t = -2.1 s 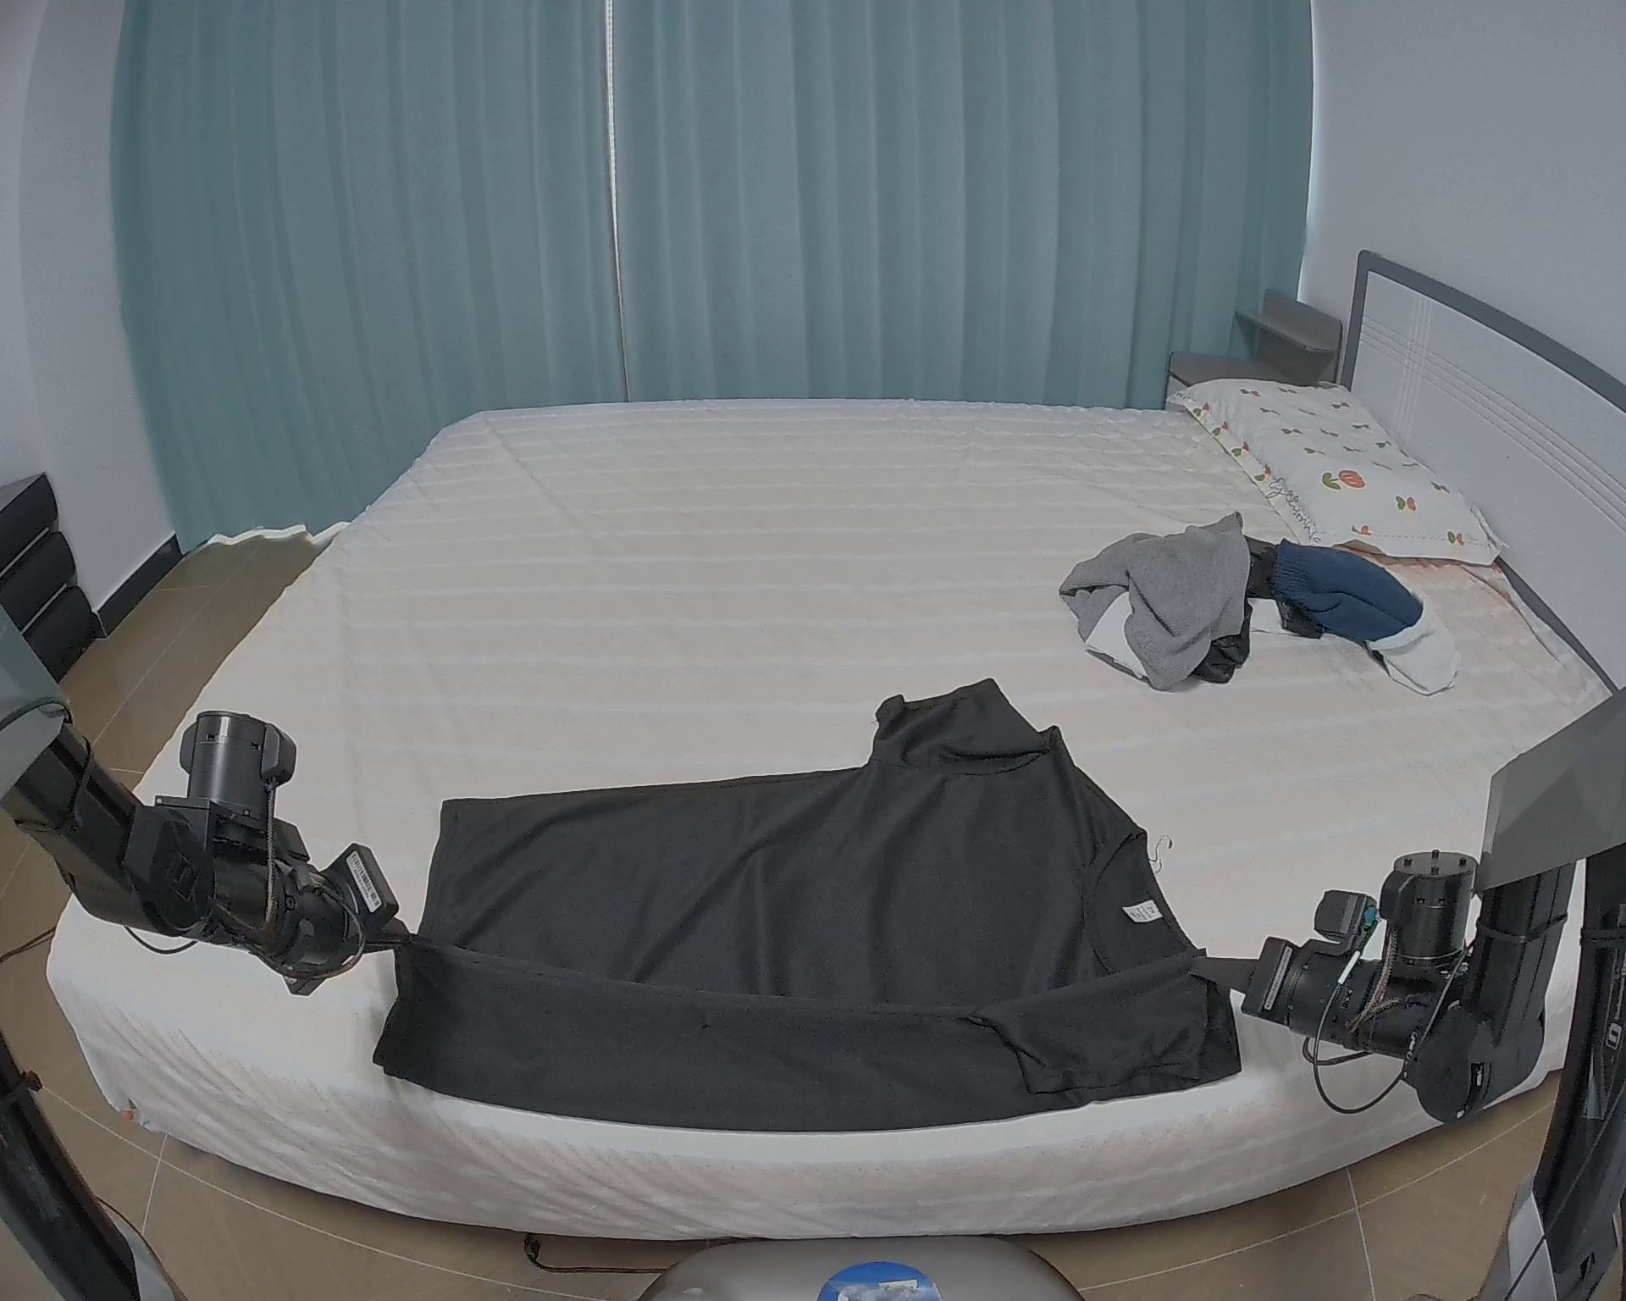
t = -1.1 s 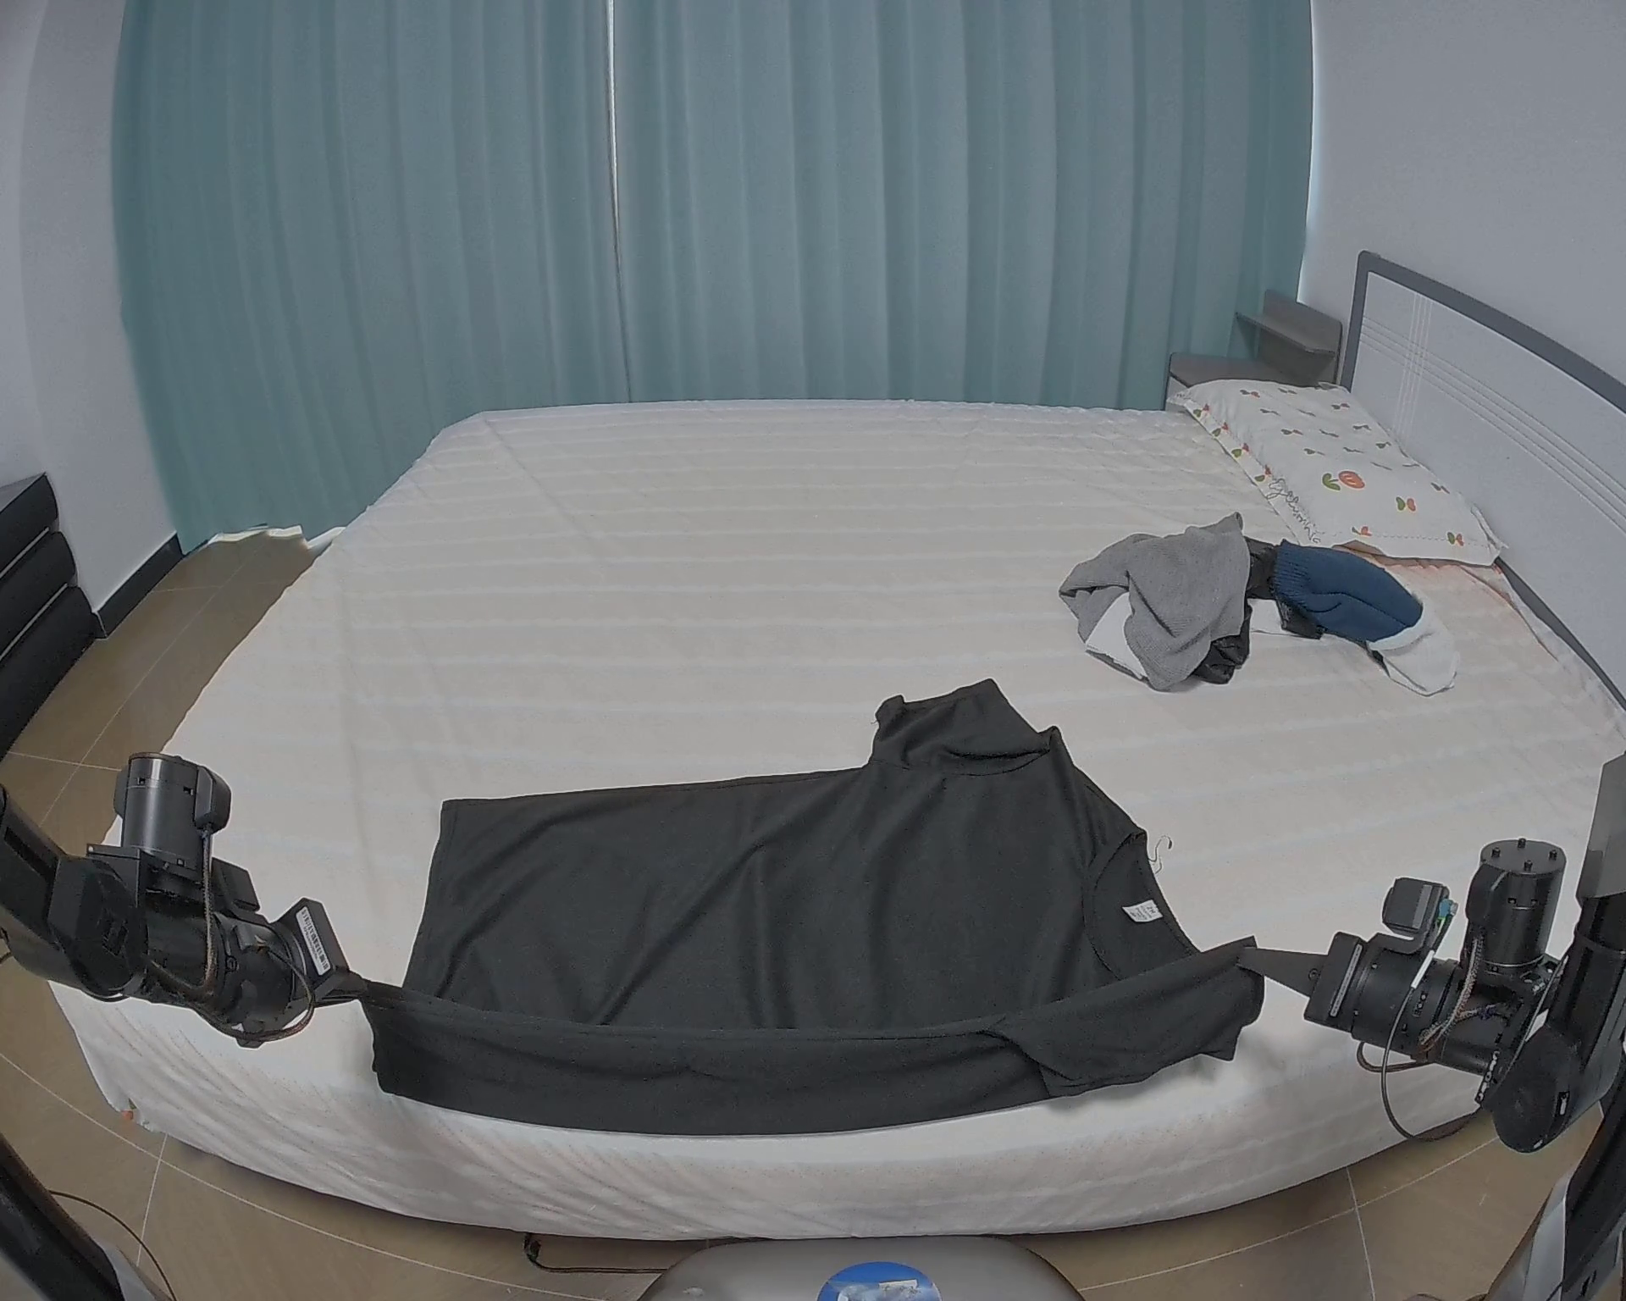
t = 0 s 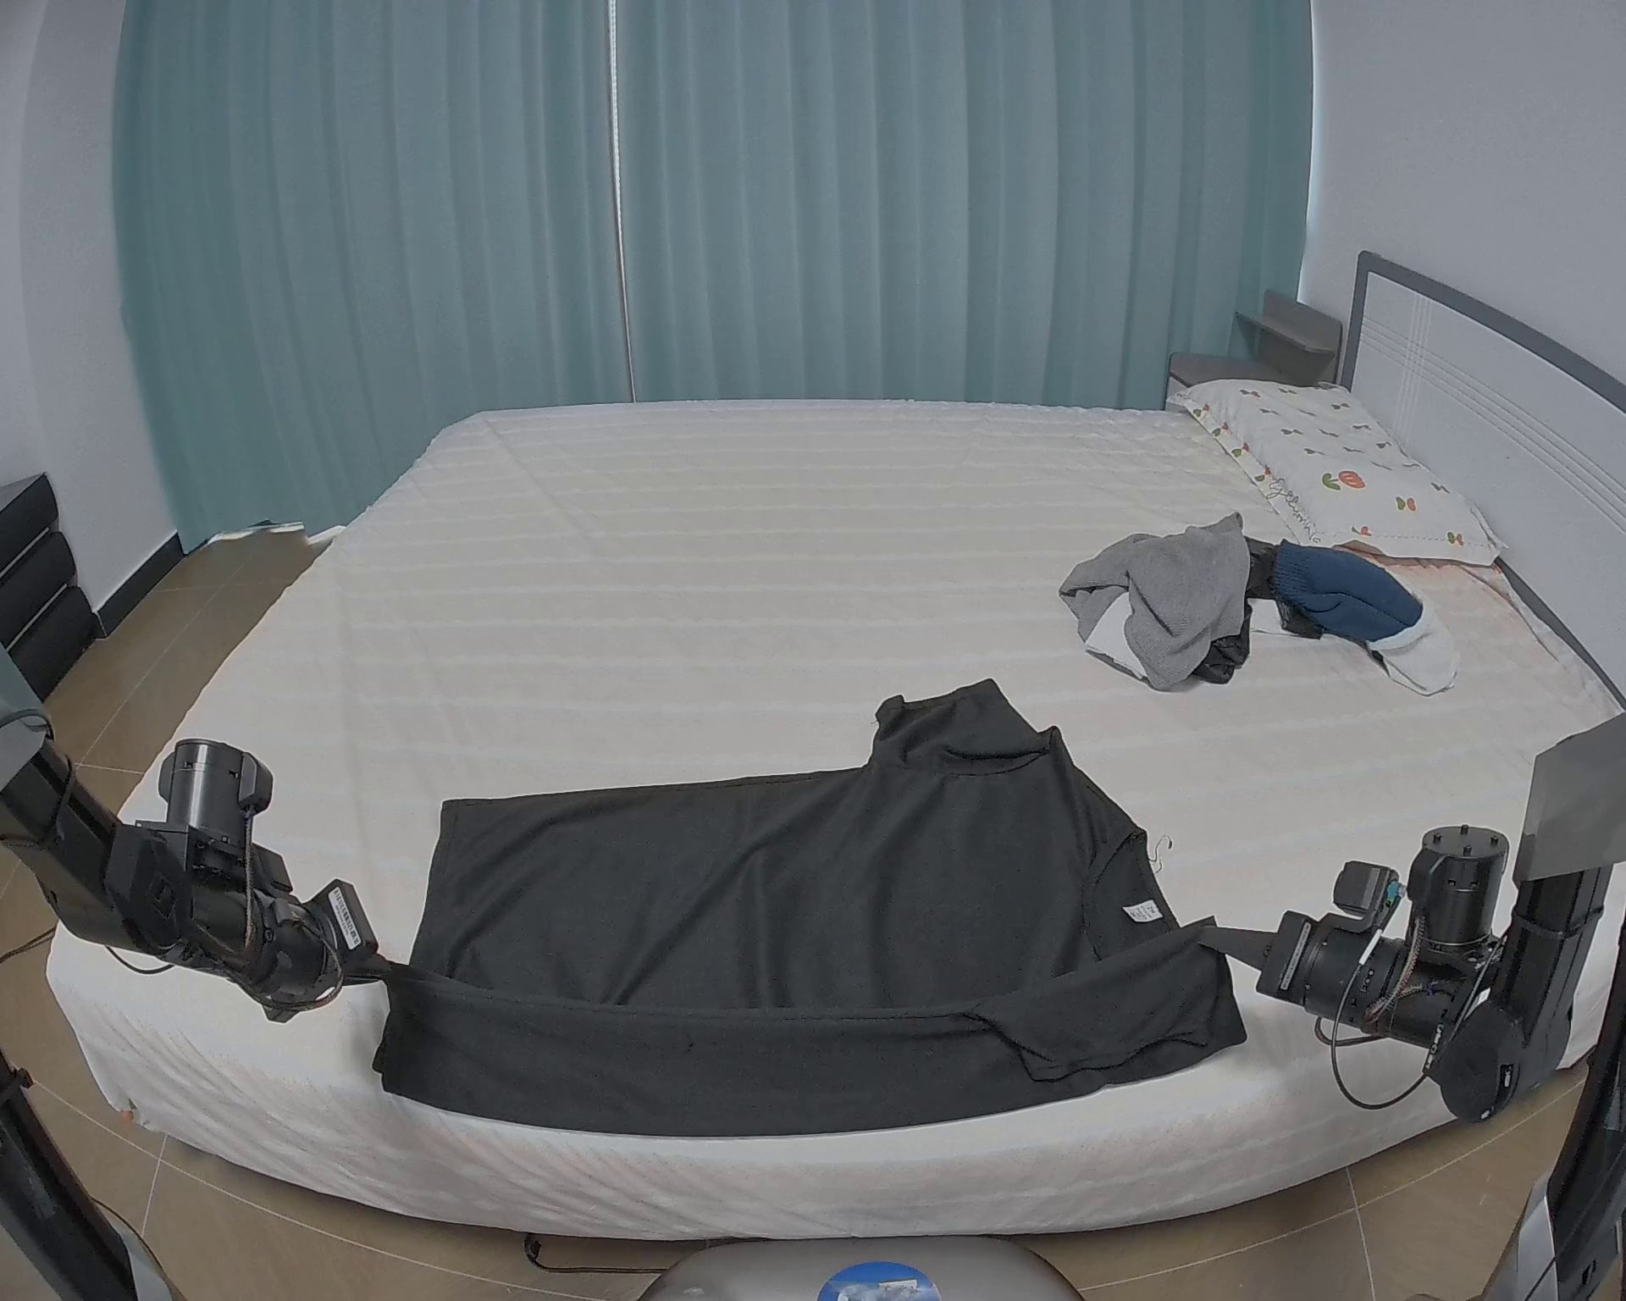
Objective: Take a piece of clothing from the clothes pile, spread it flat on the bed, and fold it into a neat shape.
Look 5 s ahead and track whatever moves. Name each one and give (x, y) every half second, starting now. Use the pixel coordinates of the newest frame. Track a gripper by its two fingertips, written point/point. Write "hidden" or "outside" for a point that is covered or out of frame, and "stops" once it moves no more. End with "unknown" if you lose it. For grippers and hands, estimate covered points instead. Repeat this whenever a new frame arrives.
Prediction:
black T-shirt: (831, 930) (831, 930) (831, 930) (831, 930) (856, 934) (870, 954) (866, 975) (836, 981) stops
robot's left gripper: (383, 972)/(388, 969) (408, 973)/(413, 969) (380, 1001)/(451, 951) (351, 997)/(426, 926) (336, 986)/(400, 903) (345, 993)/(411, 911) (358, 1007)/(426, 927) (374, 959)/(440, 874) (407, 852)/(474, 782) (433, 826)/(494, 770) (431, 828)/(492, 777)
robot's right gripper: (1207, 922)/(1211, 923) (1192, 921)/(1195, 922) (1157, 910)/(1210, 932) (1186, 873)/(1236, 919) (1197, 859)/(1235, 926) (1196, 864)/(1234, 931) (1196, 866)/(1233, 933) (1192, 870)/(1230, 936) (1191, 884)/(1229, 951) (1175, 914)/(1217, 978) (1166, 925)/(1210, 988)

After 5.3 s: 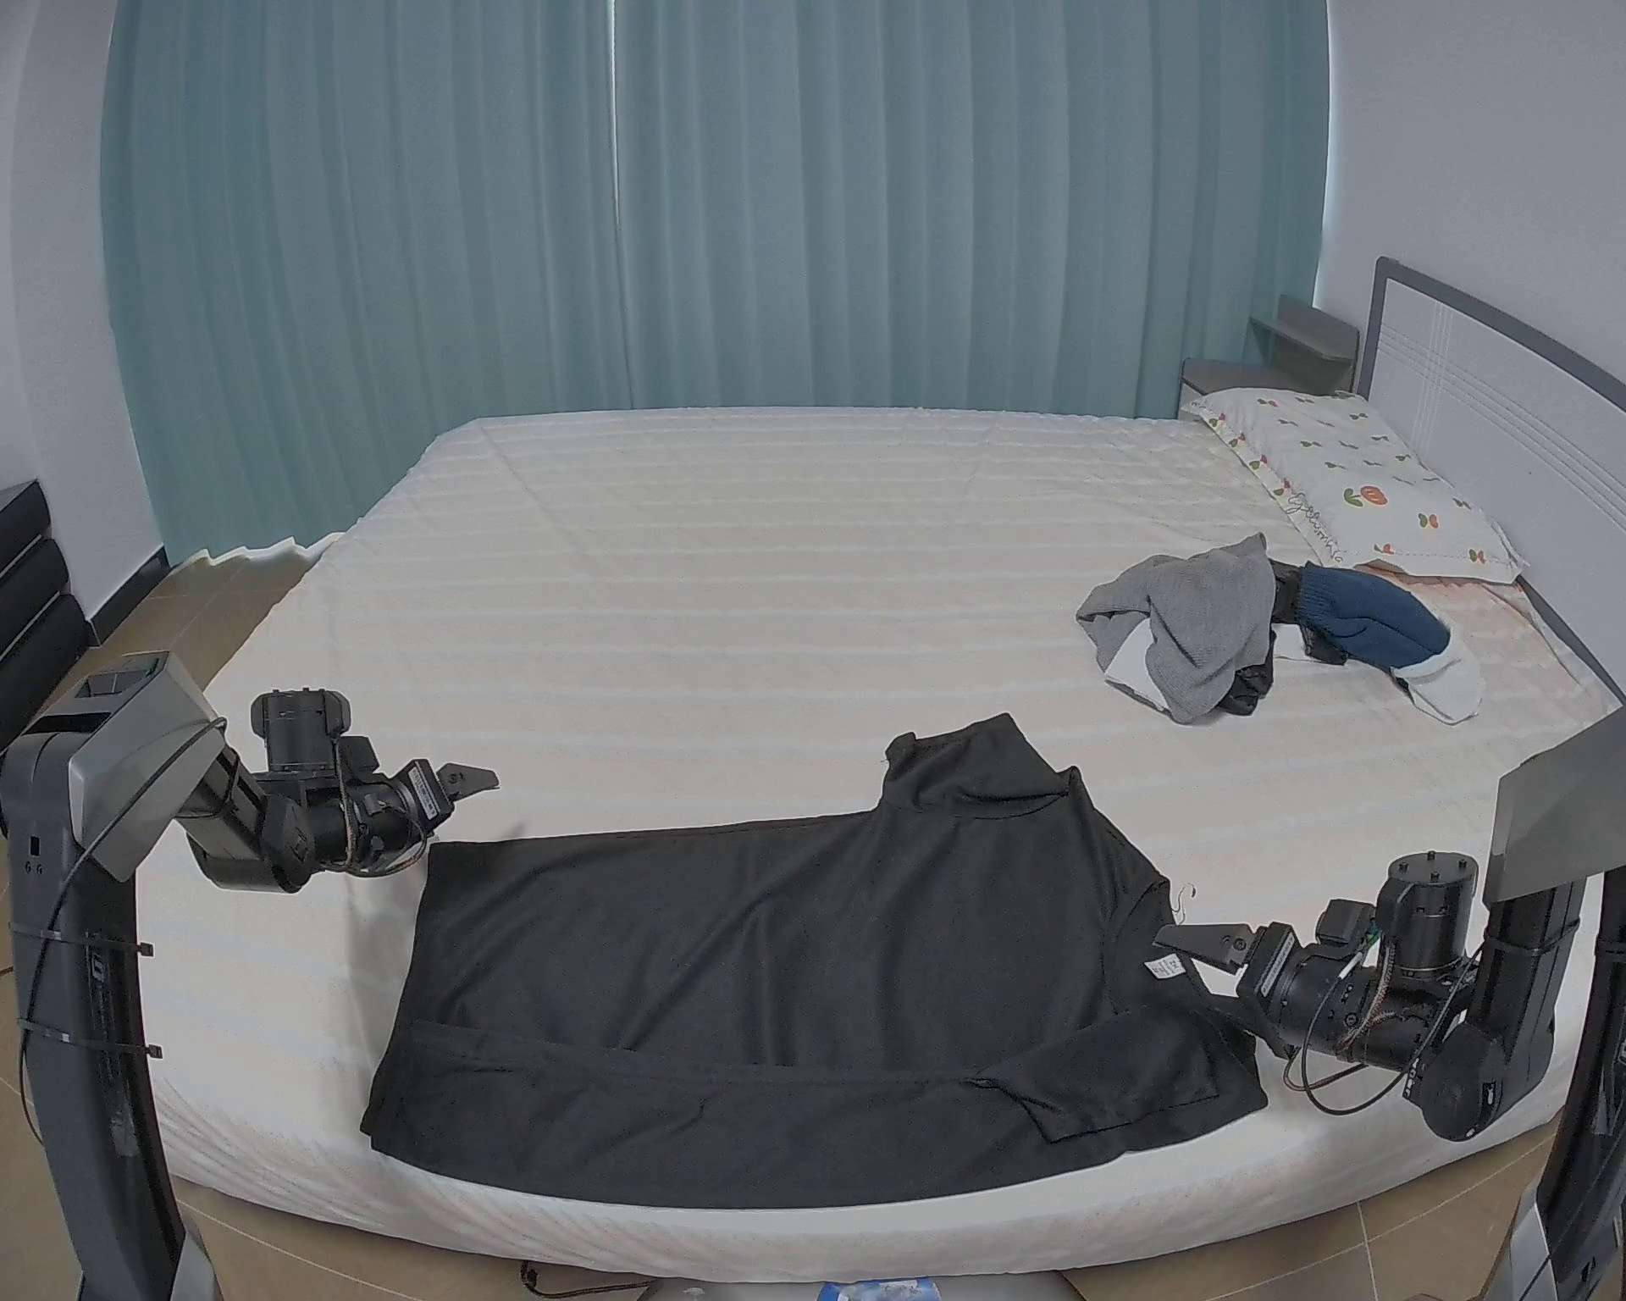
robot's left gripper: (433, 830)/(496, 783) (442, 845)/(504, 799) (442, 855)/(505, 810) (428, 870)/(493, 824) (458, 850)/(463, 847) (445, 834)/(449, 831) (430, 813)/(434, 809) (415, 798)/(418, 794) stops
robot's right gripper: (1166, 925)/(1210, 988) (1166, 925)/(1210, 988) (1164, 926)/(1209, 989) (1165, 922)/(1209, 985) (1160, 912)/(1204, 975) (1114, 854)/(1166, 908) (1069, 732)/(1136, 778) (1058, 751)/(1125, 792) (1078, 810)/(1128, 848) (1125, 841)/(1128, 844) (1139, 845)/(1143, 849)

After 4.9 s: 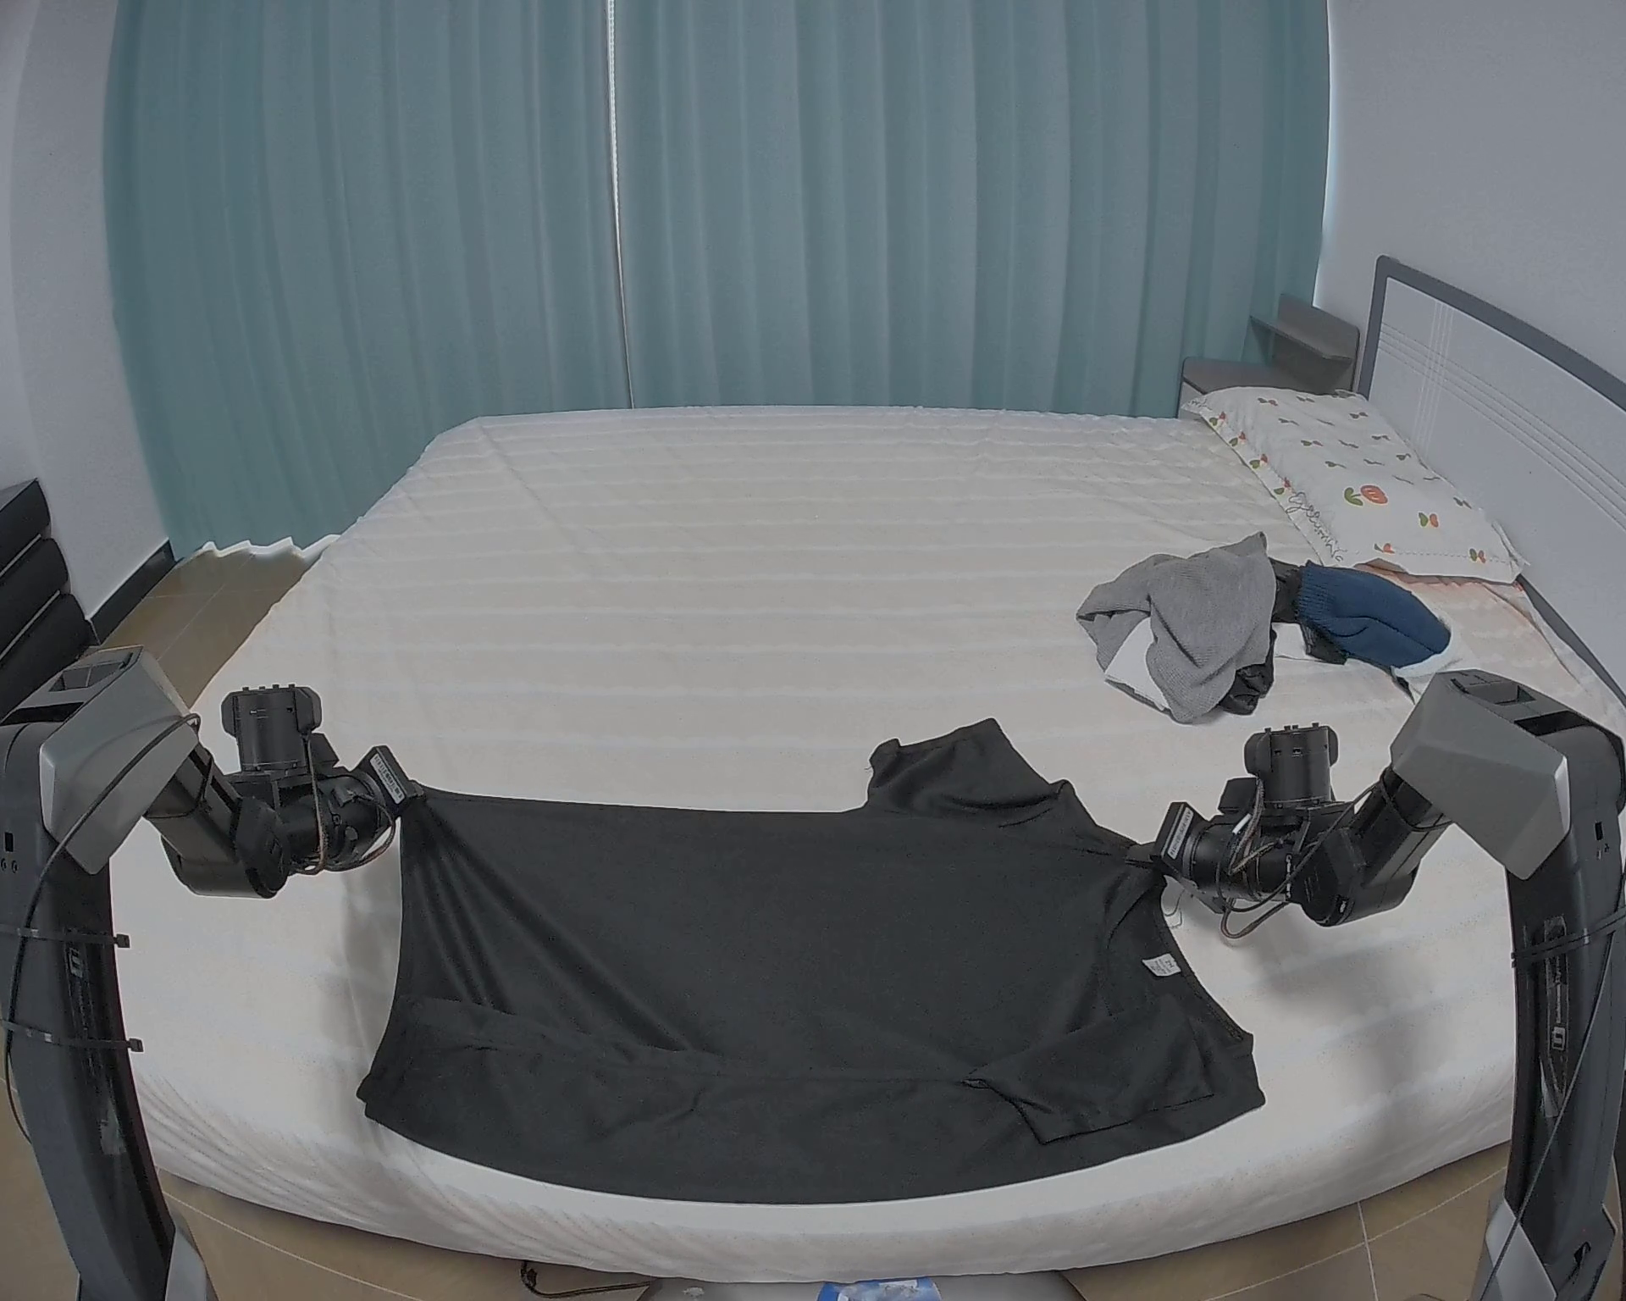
black T-shirt: (810, 976) (810, 978) (810, 978) (810, 978) (808, 973) (797, 961) (796, 950) (794, 958) (793, 979) (803, 1010) (816, 1032)
robot's left gripper: (414, 797)/(417, 793) (414, 800)/(417, 796) (414, 801)/(417, 798) (413, 800)/(417, 797) (410, 796)/(413, 792) (403, 782)/(407, 778) (395, 784)/(399, 780) (393, 785)/(397, 782) (382, 822)/(387, 819) (379, 907)/(385, 907) (379, 964)/(384, 964)
robot's right gripper: (1139, 844)/(1143, 847) (1095, 782)/(1159, 829) (1042, 737)/(1109, 781) (1059, 772)/(1062, 775) (1085, 741)/(1088, 744) (1109, 702)/(1112, 706) (1119, 701)/(1123, 704) (1126, 725)/(1129, 728) (1147, 774)/(1151, 777) (1170, 888)/(1174, 890) (1178, 934)/(1182, 936)

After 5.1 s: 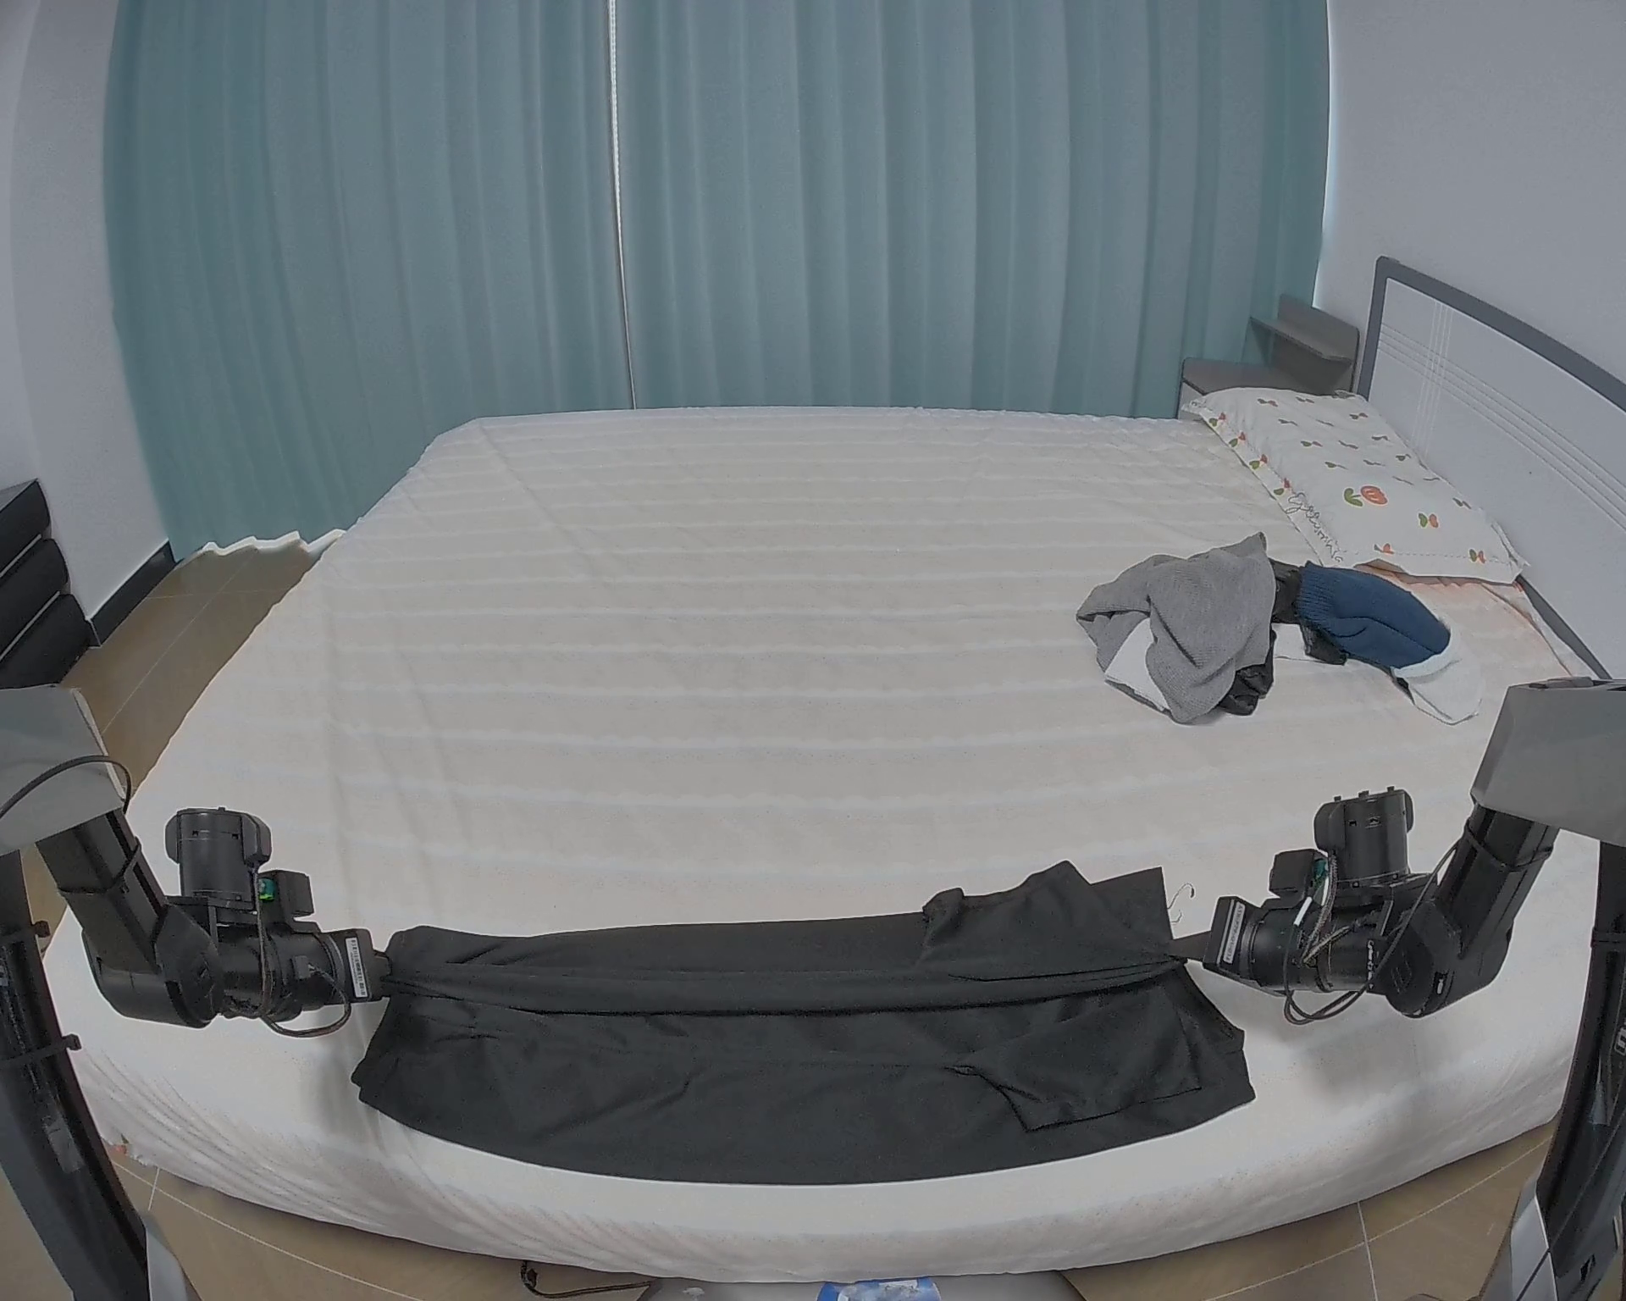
black T-shirt: (818, 1037) (818, 1042) (818, 1042) (816, 1042) (816, 1042) (811, 1040) (803, 1036) (799, 1033) (797, 1031) (793, 1014) (784, 958)
robot's left gripper: (378, 970)/(383, 970) (377, 989)/(388, 988) (334, 973)/(421, 959) (331, 964)/(411, 923) (357, 1002)/(408, 969) (373, 946)/(377, 943) (365, 890)/(369, 886) (360, 872)/(364, 868) (360, 871)/(364, 866) (357, 831)/(361, 827) (352, 748)/(356, 743)
robot's right gripper: (1180, 936)/(1184, 937) (1161, 945)/(1204, 962) (1146, 865)/(1207, 919) (1116, 867)/(1170, 938) (1129, 890)/(1185, 964) (1105, 908)/(1166, 992) (1065, 909)/(1129, 997) (1045, 904)/(1109, 995) (1050, 897)/(1102, 970) (1080, 904)/(1084, 909) (1109, 738)/(1113, 743)

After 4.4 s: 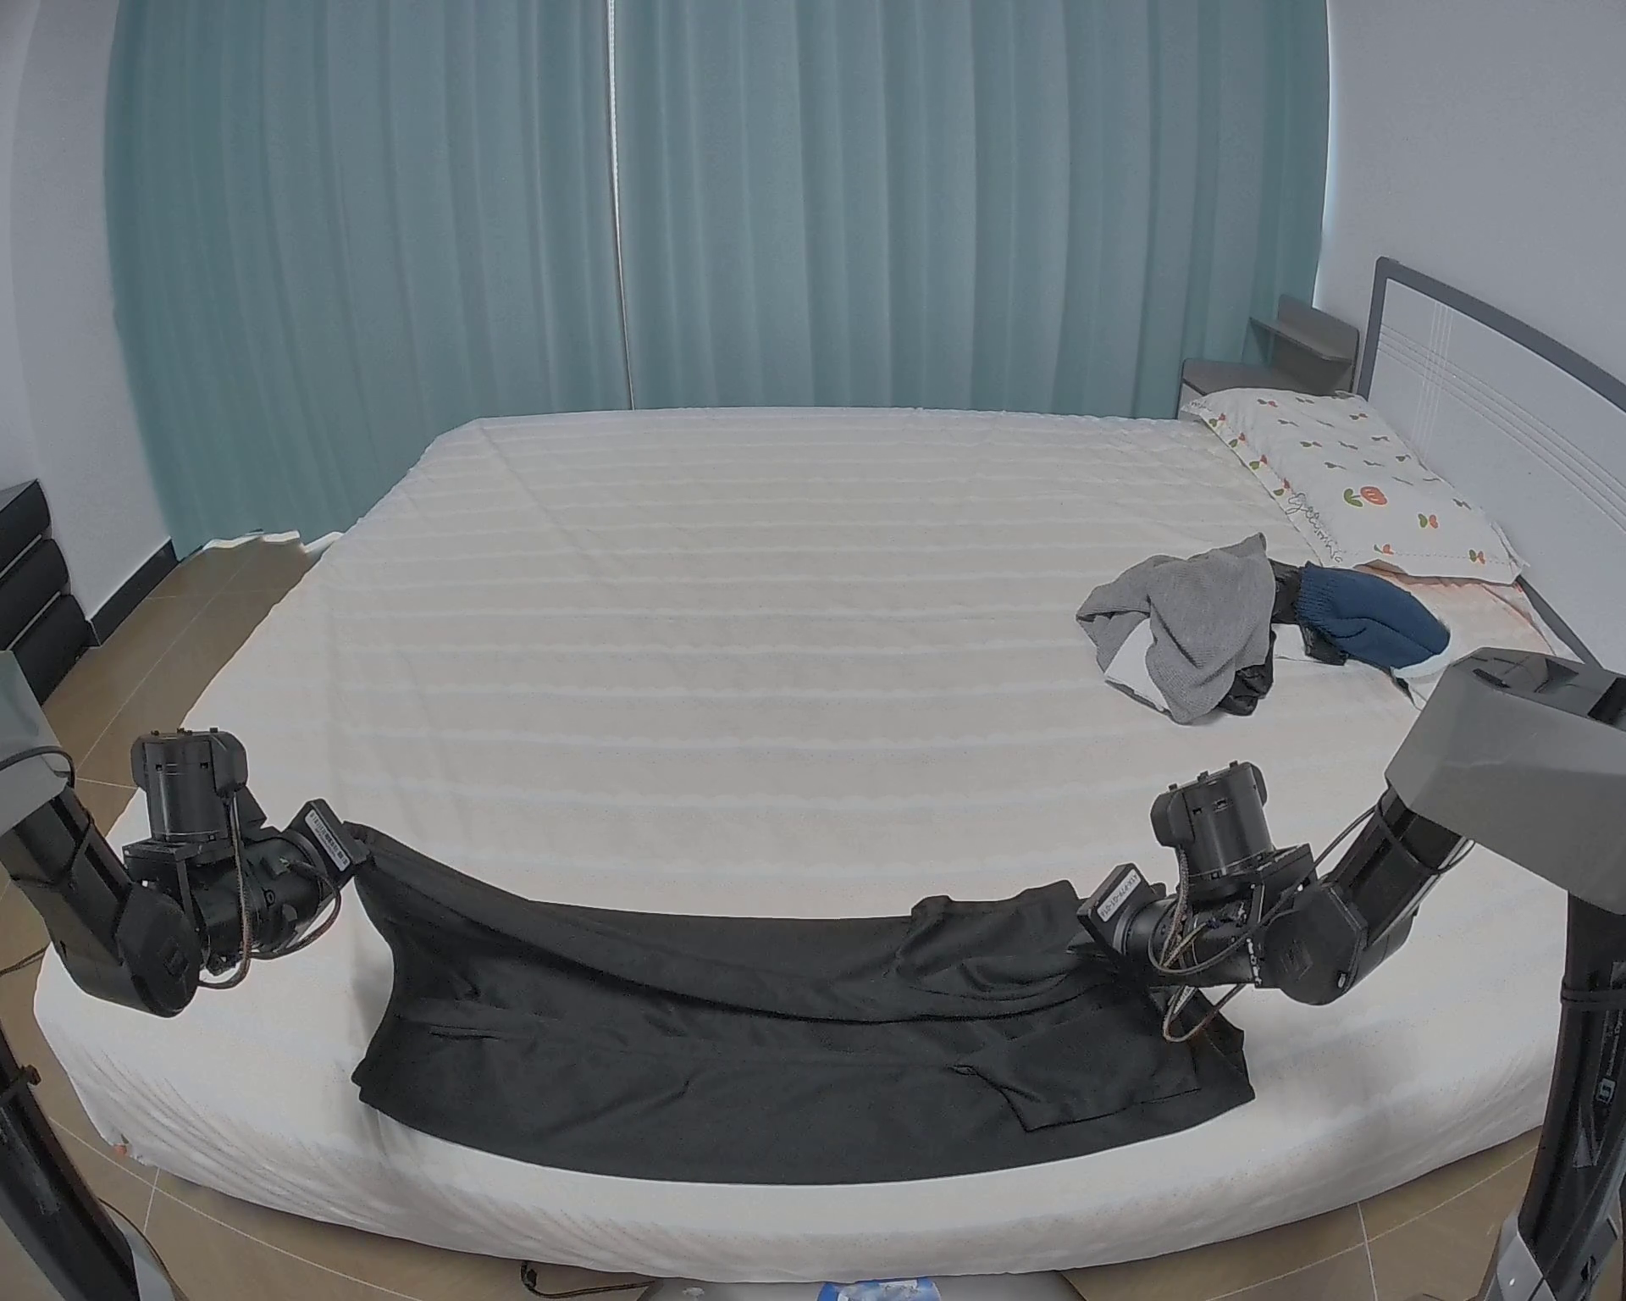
black T-shirt: (795, 1027) (785, 963) (795, 985) (808, 1020) stops
robot's left gripper: (358, 851)/(362, 846) (354, 753)/(358, 748) (349, 828)/(354, 825) (359, 944)/(364, 942) (329, 993)/(409, 969) (321, 938)/(403, 893) (356, 934)/(433, 879) (340, 956)/(417, 895) (396, 954)/(408, 945) (380, 913)/(384, 909) (371, 841)/(374, 837)
robot's right gripper: (1079, 926)/(1083, 931) (1105, 742)/(1108, 748) (1122, 804)/(1126, 809) (1125, 931)/(1131, 935) (1099, 947)/(1149, 979) (1112, 856)/(1187, 929) (1140, 833)/(1199, 919) (1138, 858)/(1199, 942) (1130, 871)/(1192, 953) (1088, 889)/(1152, 982) (1064, 920)/(1135, 1009)

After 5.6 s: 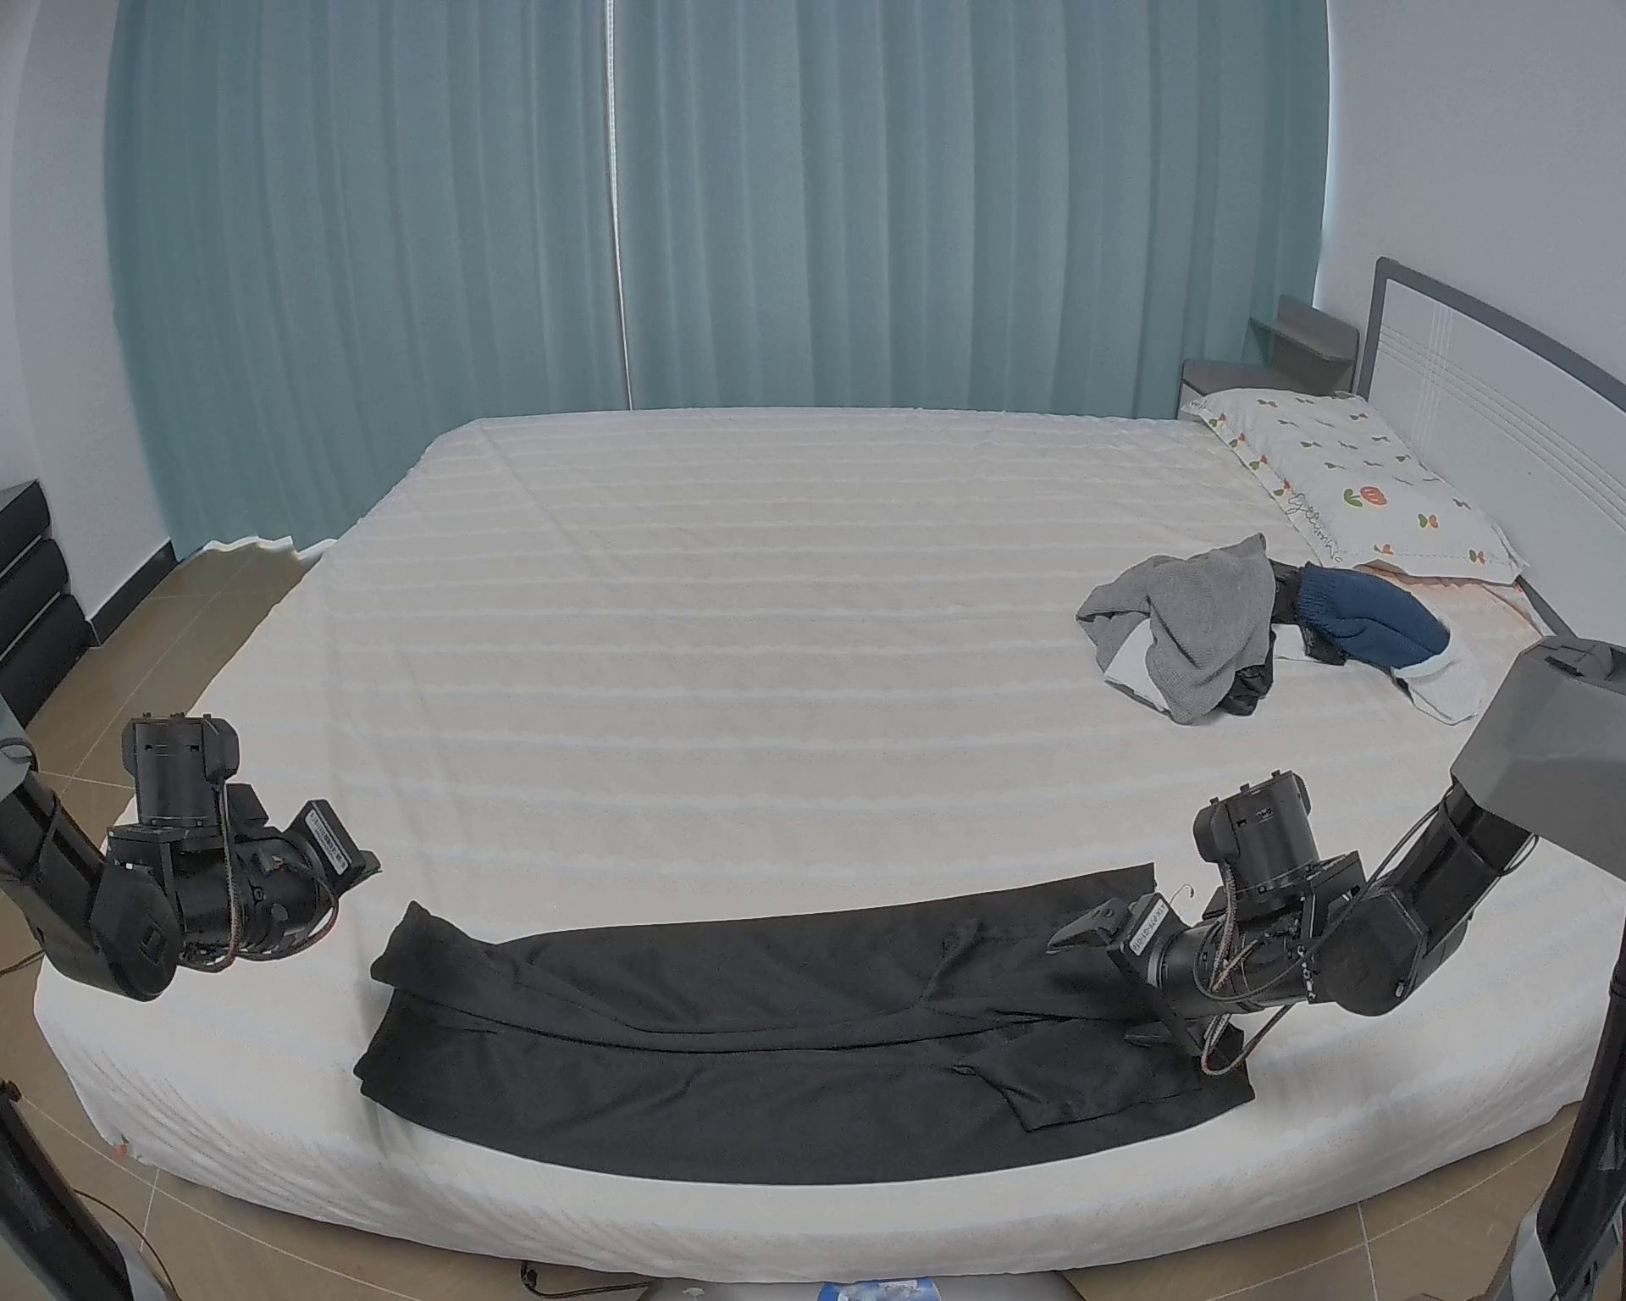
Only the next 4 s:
black T-shirt: (813, 1034) (813, 1034) (813, 1034) (813, 1034) (812, 1034) (811, 1034) (810, 1034) (808, 1032) (796, 988)
robot's left gripper: (377, 876)/(381, 871) (377, 895)/(447, 826) (391, 925)/(475, 903) (420, 929)/(438, 925) (378, 933)/(382, 931) (357, 943)/(361, 941) (355, 945)/(360, 944) (354, 937)/(359, 936) (352, 827)/(357, 825)
robot's right gripper: (1060, 931)/(1132, 1018) (1078, 906)/(1146, 996) (1078, 911)/(1148, 997) (1076, 919)/(1149, 1002) (1073, 916)/(1145, 1000) (1049, 927)/(1123, 1013) (1058, 930)/(1116, 1002) (1093, 949)/(1096, 953) (1111, 763)/(1115, 768)

